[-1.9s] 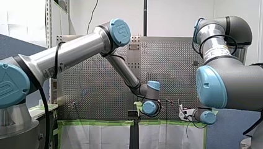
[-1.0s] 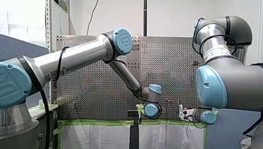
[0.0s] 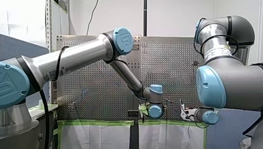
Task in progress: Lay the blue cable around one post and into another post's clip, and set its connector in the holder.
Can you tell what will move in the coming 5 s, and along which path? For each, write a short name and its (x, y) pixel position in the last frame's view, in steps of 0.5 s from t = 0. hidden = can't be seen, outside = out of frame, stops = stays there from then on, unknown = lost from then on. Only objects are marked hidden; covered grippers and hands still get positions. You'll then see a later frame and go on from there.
robot's right gripper: (189, 112) (192, 110) (198, 111) (200, 109) (200, 108) (200, 106) (201, 104) (202, 104) (202, 105) stops

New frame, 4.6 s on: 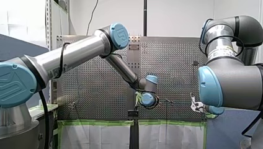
robot's left gripper: (157, 102) (161, 106) (161, 101) (160, 101) (160, 101) (160, 101) (160, 101) (159, 99) (148, 89) (141, 84) (134, 81)

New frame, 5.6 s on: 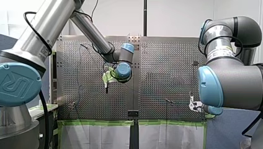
robot's left gripper: (123, 79) (112, 75) (103, 72) (97, 63) (92, 53) (82, 46) (77, 46) (77, 58) (81, 48) (80, 50) (81, 56)

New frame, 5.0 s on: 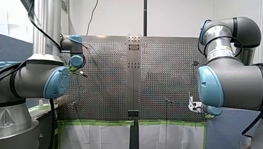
robot's left gripper: (81, 56) (81, 52) (82, 52) (83, 51) (83, 52) (84, 53) (91, 47) (94, 50) (91, 58) (83, 58) (75, 60)

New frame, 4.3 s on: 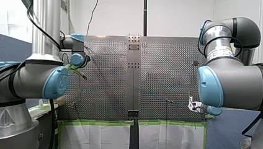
blue cable: (119, 75) (119, 77) (118, 78) (118, 79) (118, 79) (120, 76) (124, 72) (128, 74) (132, 76) (134, 78) (134, 79)
robot's left gripper: (87, 58) (77, 61) (77, 56) (77, 53) (77, 58) stops
robot's right gripper: (197, 105) (197, 105) (197, 106) (197, 106) (197, 106) (200, 103) (205, 94) (207, 80) (207, 71) (204, 64) (199, 64)

